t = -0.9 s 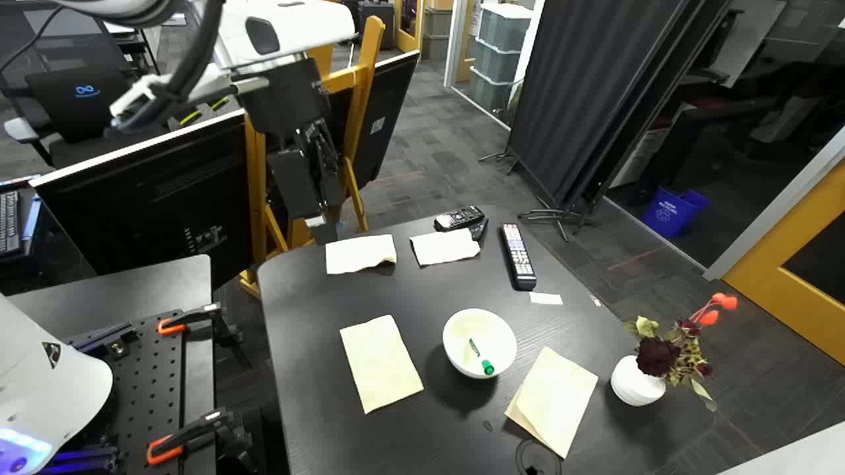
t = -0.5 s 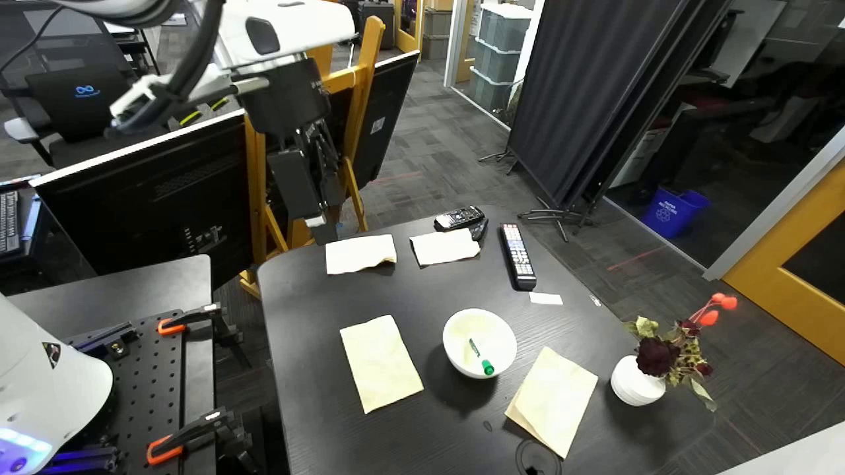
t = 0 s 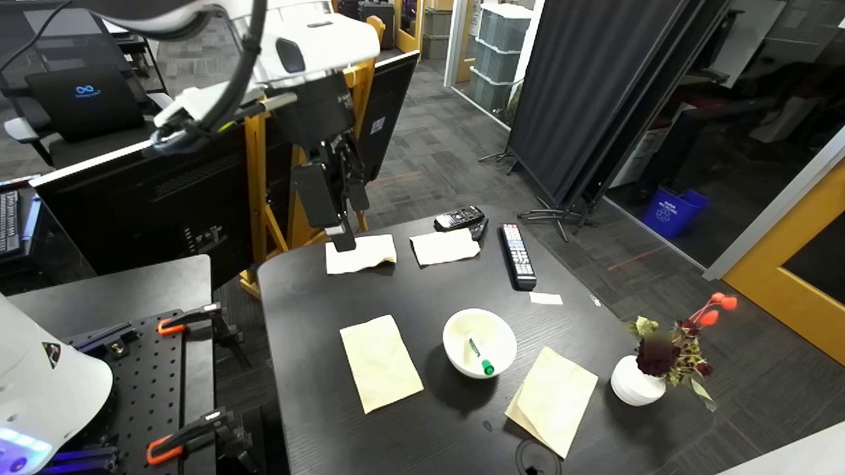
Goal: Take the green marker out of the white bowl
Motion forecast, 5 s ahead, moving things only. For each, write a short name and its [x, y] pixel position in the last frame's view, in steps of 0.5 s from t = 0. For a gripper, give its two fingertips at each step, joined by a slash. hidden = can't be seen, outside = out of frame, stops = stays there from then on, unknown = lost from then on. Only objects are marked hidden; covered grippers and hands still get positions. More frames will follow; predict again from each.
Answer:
gripper: [352, 246]/[363, 209] [388, 280]/[411, 244] [419, 285]/[449, 250] [425, 291]/[456, 256] [419, 322]/[461, 292] [431, 329]/[478, 307] [449, 325]/[492, 306] [454, 341]/[499, 326] [472, 346]/[495, 339] [470, 349]/[490, 342] [466, 354]/[487, 347]

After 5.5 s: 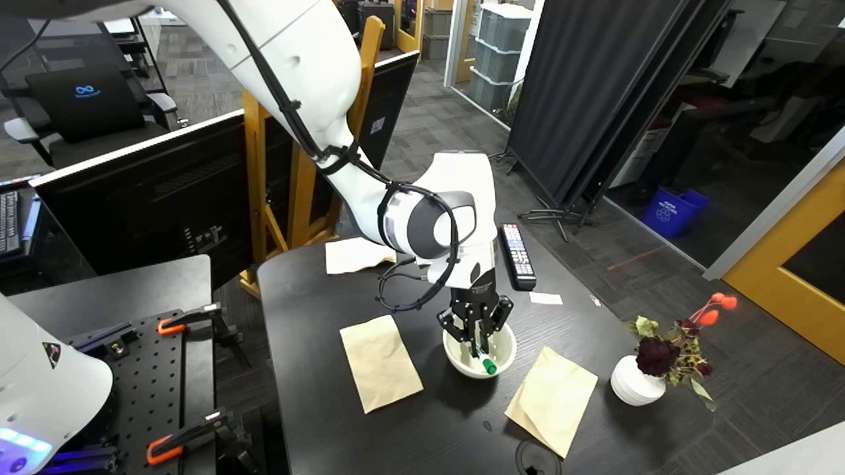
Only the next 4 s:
green marker: [481, 352] [486, 339] [492, 325] [480, 338] [449, 359] [420, 381] [405, 408] [411, 420] [414, 420]
gripper: [475, 353]/[484, 350] [491, 343]/[501, 340] [497, 320]/[507, 315] [469, 338]/[478, 331] [437, 357]/[444, 347] [413, 386]/[419, 376] [399, 413]/[405, 404] [405, 427]/[412, 416] [431, 427]/[452, 388]

